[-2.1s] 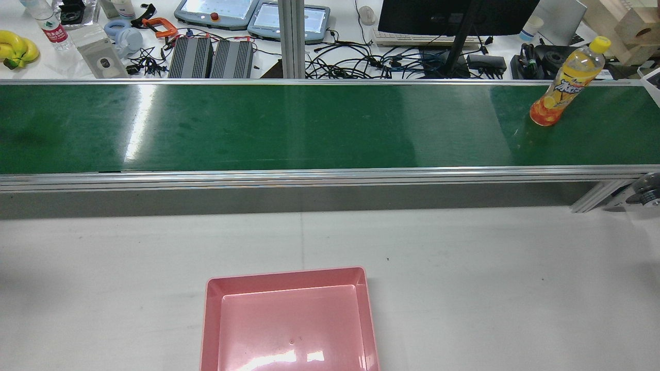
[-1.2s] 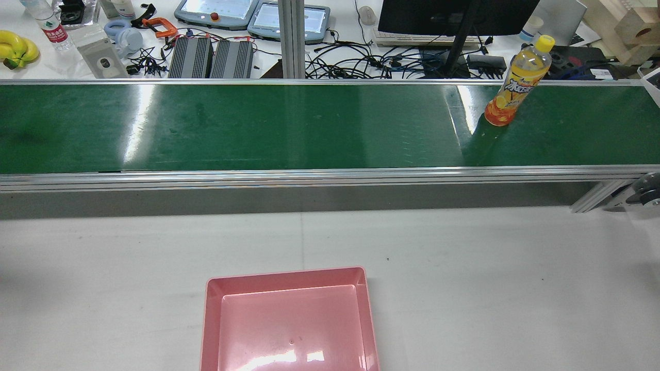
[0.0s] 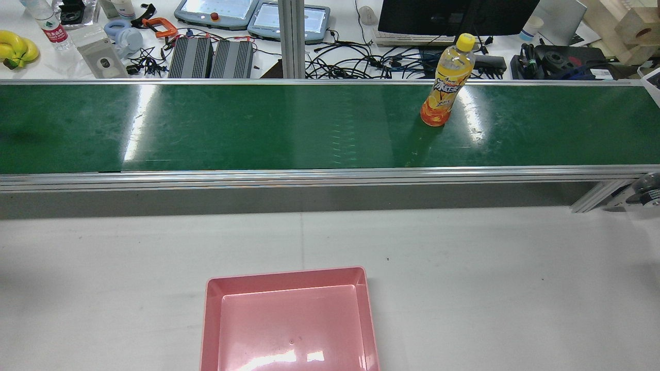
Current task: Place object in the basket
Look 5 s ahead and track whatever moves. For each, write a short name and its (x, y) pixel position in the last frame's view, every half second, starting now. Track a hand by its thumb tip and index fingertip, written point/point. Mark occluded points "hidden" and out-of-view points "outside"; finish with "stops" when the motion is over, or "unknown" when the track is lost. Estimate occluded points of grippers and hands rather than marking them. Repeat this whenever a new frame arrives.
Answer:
orange drink bottle with yellow cap: (448, 81) (417, 81) (387, 81) (357, 81) (325, 81) (292, 80) (260, 80) (227, 80) (192, 79) (157, 79) (127, 78)
left black and white robot hand: outside outside outside outside outside outside outside outside outside (0, 95)/(1, 13) (24, 104)/(39, 20)

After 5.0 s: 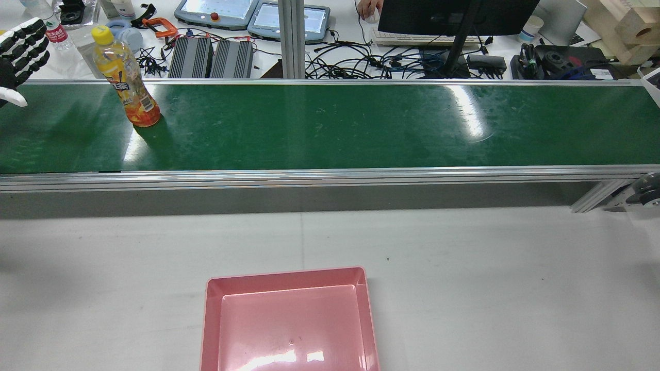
orange drink bottle with yellow cap: (125, 78) (90, 78) (58, 78) (37, 77) (26, 73) (42, 66) (120, 119) (173, 198) (206, 268) (222, 312) (245, 337)
left black and white robot hand: (26, 104)/(41, 21) (31, 103)/(49, 20) (37, 99)/(59, 18) (47, 96)/(67, 31) (43, 66)/(48, 52) (57, 56)/(66, 44) (133, 115)/(145, 106) (187, 200)/(198, 193) (221, 283)/(233, 271) (225, 359)/(248, 312) (220, 370)/(280, 340)

